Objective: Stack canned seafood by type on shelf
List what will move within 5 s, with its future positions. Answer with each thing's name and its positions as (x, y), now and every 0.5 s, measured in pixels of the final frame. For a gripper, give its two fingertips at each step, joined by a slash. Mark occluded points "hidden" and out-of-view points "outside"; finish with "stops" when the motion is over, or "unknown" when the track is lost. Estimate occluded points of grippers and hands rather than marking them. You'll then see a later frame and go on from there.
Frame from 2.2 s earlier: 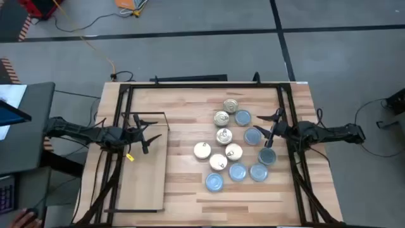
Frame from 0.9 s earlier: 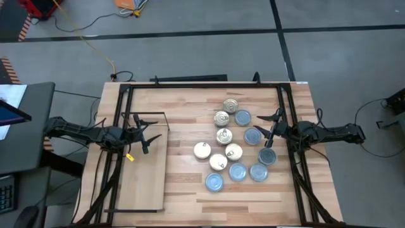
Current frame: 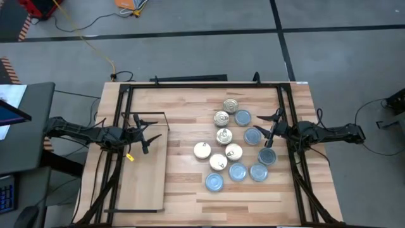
robot's left gripper: (159, 124)/(161, 135) (159, 124)/(161, 135) (159, 124)/(161, 135) (159, 124)/(161, 135) (160, 128)/(162, 139) (160, 128)/(161, 138) (157, 120)/(159, 127) (160, 122)/(161, 132) (186, 125)/(188, 136) (198, 134)/(198, 144) (199, 137)/(200, 143)
robot's right gripper: (253, 125)/(256, 117) (253, 125)/(256, 117) (253, 125)/(256, 117) (253, 125)/(256, 117) (253, 125)/(256, 117) (254, 124)/(257, 116) (256, 123)/(257, 115) (249, 121)/(251, 115) (247, 125)/(248, 119) (247, 129)/(249, 122) (247, 132)/(248, 125)

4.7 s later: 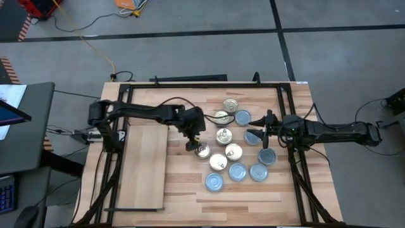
pull-tab seafood can: (202, 151) (202, 150) (201, 145) (199, 137) (196, 128) (190, 123) (187, 122) stops
robot's left gripper: (200, 136)/(200, 144) (200, 139)/(201, 143) (200, 136)/(200, 136) (196, 128)/(196, 128) (192, 120)/(192, 120) (185, 116)/(185, 116) (183, 105)/(183, 105) (193, 109)/(195, 112) (190, 110)/(196, 120) (186, 112)/(193, 121) (185, 119)/(190, 127)
robot's right gripper: (247, 130)/(249, 123) (247, 131)/(248, 124) (247, 132)/(248, 125) (247, 135)/(247, 127) (247, 136)/(247, 129) (247, 136)/(247, 129) (247, 136)/(247, 129) (247, 136)/(247, 129) (247, 137)/(247, 130) (248, 146)/(247, 138) (247, 148)/(246, 140)

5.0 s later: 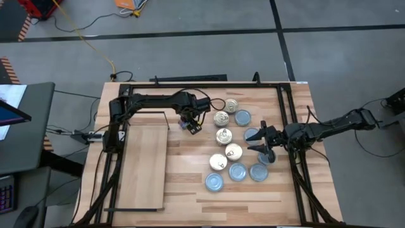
pull-tab seafood can: (185, 124) hidden (172, 145) (155, 140) (140, 137) (140, 139) (139, 139) (139, 140) (142, 141) (148, 141) (148, 143)
robot's left gripper: (185, 119)/(190, 127) (194, 140)/(194, 147) (171, 145)/(171, 153) (153, 141)/(154, 149) (137, 135)/(139, 143) (147, 136)/(152, 150) (140, 134)/(143, 147) (142, 131)/(142, 144) (147, 130)/(146, 143) (151, 130)/(153, 143) (193, 156)/(197, 168)
robot's right gripper: (247, 148)/(246, 140) (247, 147)/(246, 139) (246, 137)/(246, 129) (247, 142)/(245, 134) (244, 145)/(243, 137) stops

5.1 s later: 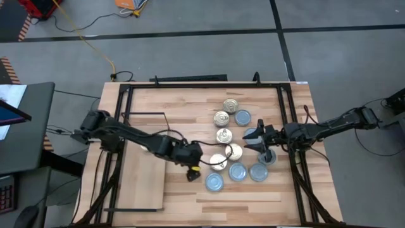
robot's left gripper: (196, 157)/(200, 169) (204, 145)/(211, 154) (208, 120)/(213, 129) (211, 105)/(215, 112) (215, 108)/(219, 115) (213, 108)/(215, 115) (216, 110)/(216, 116) (215, 115)/(215, 119) (208, 112)/(208, 115) (215, 114)/(215, 117) (215, 113)/(216, 116)
robot's right gripper: (244, 145)/(243, 137) (245, 145)/(244, 137) (245, 143)/(244, 136) (244, 122)/(245, 114) (249, 94)/(253, 86) (249, 95)/(251, 88) (246, 100)/(248, 92) (245, 106)/(247, 99) (236, 116)/(238, 110) (233, 126)/(233, 119) (230, 125)/(231, 119)

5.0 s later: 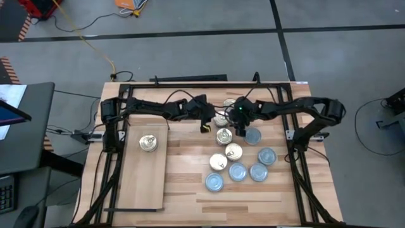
pull-tab seafood can: (221, 119) (218, 119) (213, 120) (206, 126) (206, 128) (206, 127) (205, 124) stops
robot's left gripper: (215, 113)/(216, 116) (211, 115)/(211, 118) (205, 119)/(205, 121) (198, 120)/(198, 123) (196, 130)/(196, 134) (197, 128)/(196, 138) (199, 117)/(197, 126) (197, 116)/(197, 126) (194, 126)/(197, 136) (199, 120)/(207, 131) (201, 116)/(210, 126)
robot's right gripper: (230, 125)/(231, 119) (224, 126)/(225, 119) (219, 122)/(220, 115) (215, 124)/(215, 117) (216, 130)/(216, 123) (215, 132)/(216, 125) (213, 121)/(215, 115) (208, 129)/(210, 123) (212, 128)/(214, 121) (223, 118)/(225, 112) (229, 117)/(232, 110)

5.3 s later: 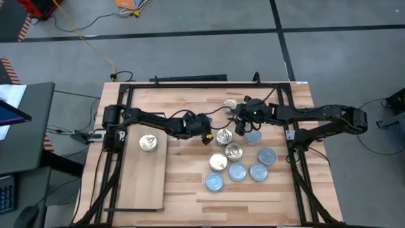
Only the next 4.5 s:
pull-tab seafood can: (204, 124) (204, 127) (176, 130) (154, 133) (147, 136) (147, 137) stops
robot's left gripper: (202, 119)/(210, 129) (204, 122)/(207, 129) (175, 128)/(174, 136) (148, 132)/(148, 140) (145, 132)/(145, 139) (144, 136)/(144, 145) (146, 138)/(145, 151) (173, 137)/(171, 151) (195, 114)/(197, 129) (207, 104)/(211, 118)
robot's right gripper: (228, 118)/(231, 111) (232, 119)/(234, 112) (237, 113)/(239, 107) (229, 116)/(233, 109) (224, 120)/(227, 113) (225, 119)/(228, 112) (225, 119)/(228, 112) (227, 121)/(230, 114) (238, 110)/(242, 106) (240, 98)/(244, 94)

